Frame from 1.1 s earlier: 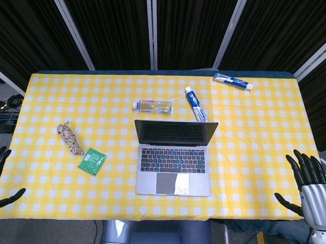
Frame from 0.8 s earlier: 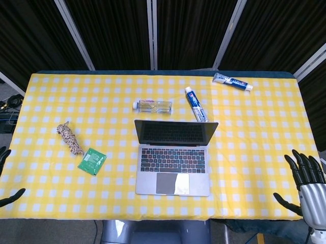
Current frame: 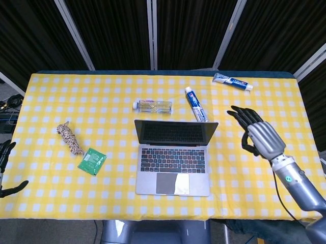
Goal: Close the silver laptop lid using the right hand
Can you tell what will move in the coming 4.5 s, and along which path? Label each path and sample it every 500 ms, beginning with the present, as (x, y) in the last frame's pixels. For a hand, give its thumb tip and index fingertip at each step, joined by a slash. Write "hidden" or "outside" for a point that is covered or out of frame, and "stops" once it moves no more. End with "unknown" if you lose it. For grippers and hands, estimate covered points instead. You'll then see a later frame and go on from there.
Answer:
silver laptop: (174, 157) (174, 157) (174, 157) (173, 162) (173, 168) stops
right hand: (247, 133)/(228, 112) (213, 125)/(196, 106) (202, 139)/(187, 114) (199, 144)/(184, 125) (195, 159)/(179, 146) (192, 178)/(175, 170) (193, 187)/(177, 182) (196, 190)/(182, 185) (206, 185)/(191, 171) (244, 173)/(229, 141)

